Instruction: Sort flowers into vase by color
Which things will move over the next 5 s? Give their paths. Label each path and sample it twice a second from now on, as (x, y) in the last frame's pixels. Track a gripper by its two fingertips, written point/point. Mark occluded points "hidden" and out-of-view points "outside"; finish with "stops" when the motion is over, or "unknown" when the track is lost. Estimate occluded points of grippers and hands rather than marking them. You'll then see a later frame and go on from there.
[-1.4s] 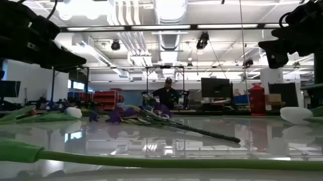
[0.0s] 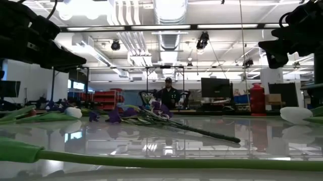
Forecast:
white tulip: (306, 116) (306, 116) (306, 116) (306, 116) (306, 116) (306, 116) (282, 93) (242, 55) (238, 29) (251, 22) (253, 30)
robot's left gripper: (84, 63)/(83, 63) (84, 63)/(83, 63) (84, 63)/(83, 63) (84, 63)/(83, 63) (84, 63)/(83, 63) (85, 59)/(85, 58) (88, 46)/(88, 44) (89, 39)/(88, 37) (89, 33)/(88, 31) (92, 33)/(92, 31) (95, 36)/(95, 35)
robot's right gripper: (272, 39)/(260, 49) (272, 39)/(260, 49) (256, 56)/(253, 66) (271, 75)/(275, 82) (307, 79)/(319, 85) outside outside (222, 48)/(222, 48) (236, 7)/(236, 7) (248, 15)/(248, 15) (248, 20)/(248, 19)

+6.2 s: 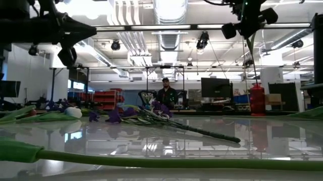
white tulip: (251, 46) (252, 51) (254, 53) stops
white tulip: (301, 114) (301, 114) (301, 114) (301, 114) (301, 114) (301, 114) (300, 114) (297, 112) (293, 111) (267, 96) (209, 63)
robot's left gripper: (97, 34)/(97, 32) (104, 22)/(104, 21) (111, 20)/(111, 19) (111, 19)/(111, 18) (111, 18)/(111, 17) (111, 18)/(111, 17) (114, 24)/(114, 22) (117, 20)/(117, 18) (118, 17)/(118, 15) (120, 23)/(120, 21) (132, 46)/(137, 27)
robot's right gripper: (246, 41)/(247, 40) (245, 52)/(252, 51) (245, 54)/(258, 53) (253, 53)/(268, 53) (250, 39)/(262, 42) (283, 71)/(294, 70) (293, 103)/(300, 100) (300, 115)/(302, 112) (299, 114)/(299, 114) (256, 86)/(256, 86) (211, 60)/(210, 60)

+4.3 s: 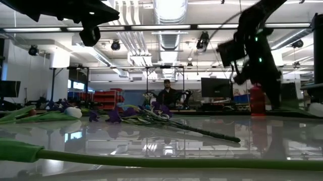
white tulip: (290, 110) (232, 76) (195, 55) (190, 54) (185, 53) (182, 52) (182, 49) (185, 34) (178, 80) (173, 115) (173, 115)
robot's left gripper: (119, 18)/(119, 16) (126, 31)/(127, 19) (147, 52)/(154, 31) (153, 63)/(160, 48) (155, 56)/(158, 49) (156, 55)/(157, 52) (157, 53)/(157, 53) (154, 40)/(154, 40) (141, 11)/(141, 11) (139, 51)/(139, 50) (170, 81)/(172, 79)
robot's right gripper: (277, 102)/(277, 102) (229, 68)/(229, 68) (192, 55)/(191, 55) (189, 54)/(189, 54) (187, 53)/(187, 53) (186, 53)/(186, 53) (185, 52)/(185, 52) (186, 19)/(187, 15) outside outside outside

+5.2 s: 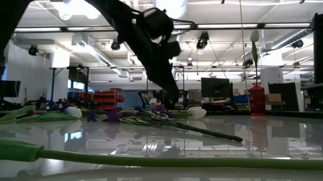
white tulip: (173, 115) (173, 115) (171, 115) (150, 57) (156, 22) (161, 11) (161, 10) (163, 11) (171, 11) (198, 9) (229, 20)
robot's left gripper: (175, 95)/(177, 94) (170, 119)/(171, 121) (169, 117)/(169, 117) (168, 53)/(168, 53) outside outside outside outside outside outside outside
robot's right gripper: outside outside outside outside/(221, 6) outside/(185, 2) outside outside outside outside outside outside

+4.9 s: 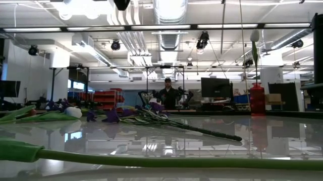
white tulip: (223, 21) (239, 19) (243, 20) (257, 24) (263, 30) (264, 36) (264, 38) (262, 46) (260, 54) (259, 59) (259, 59)
robot's right gripper: outside outside (246, 7)/(247, 7) (263, 23)/(264, 23) (265, 33)/(265, 33) (265, 39)/(265, 39) (265, 42)/(265, 42) (259, 41)/(267, 41) (256, 36)/(265, 36) (258, 36)/(267, 36) (260, 39)/(262, 39)

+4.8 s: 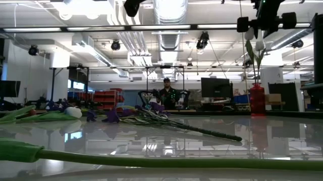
white tulip: (48, 116) (48, 116) (48, 116) (48, 116) (48, 116) (48, 116) (48, 116) (48, 116) (51, 116) (77, 87) (111, 41)
robot's left gripper: outside outside outside outside outside (149, 5)/outside (79, 61)/(83, 59) (51, 100)/(56, 101) (47, 120)/(52, 123) (83, 94)/(84, 94) (128, 12)/(128, 12)
robot's right gripper: (258, 39)/(264, 39) (260, 39)/(263, 39) (261, 39)/(261, 39) (259, 38)/(259, 38) (252, 31)/(252, 31) (224, 15)/(224, 15) outside outside outside outside outside

